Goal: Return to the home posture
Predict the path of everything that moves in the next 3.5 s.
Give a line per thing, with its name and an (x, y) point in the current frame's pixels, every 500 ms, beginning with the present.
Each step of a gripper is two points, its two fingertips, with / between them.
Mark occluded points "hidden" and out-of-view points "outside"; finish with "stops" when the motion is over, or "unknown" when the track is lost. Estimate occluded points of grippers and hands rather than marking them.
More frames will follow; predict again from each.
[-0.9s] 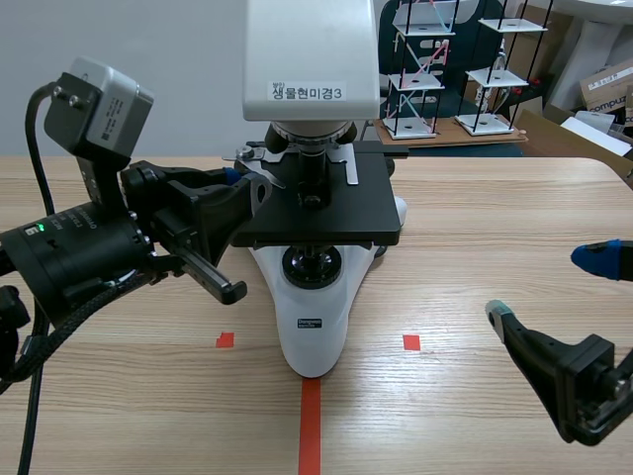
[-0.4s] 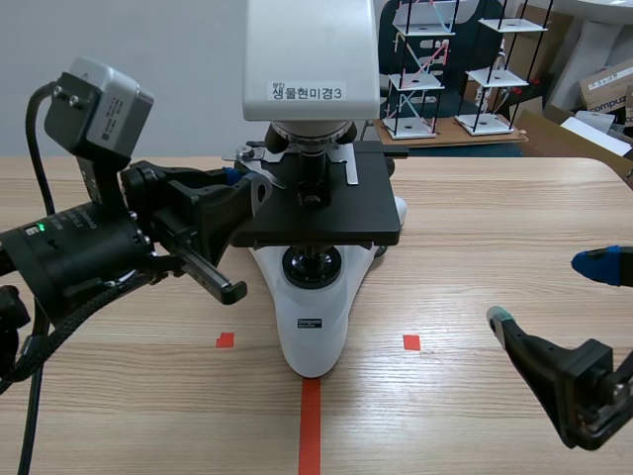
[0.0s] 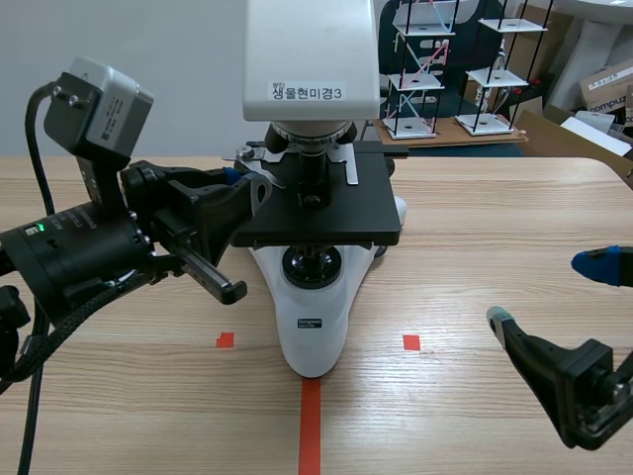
left gripper: (245, 175)/(265, 180) (244, 176)/(264, 181) (126, 219)/(173, 248) (26, 236)/(109, 301) (1, 256)/(88, 331) (0, 260)/(85, 336) stops

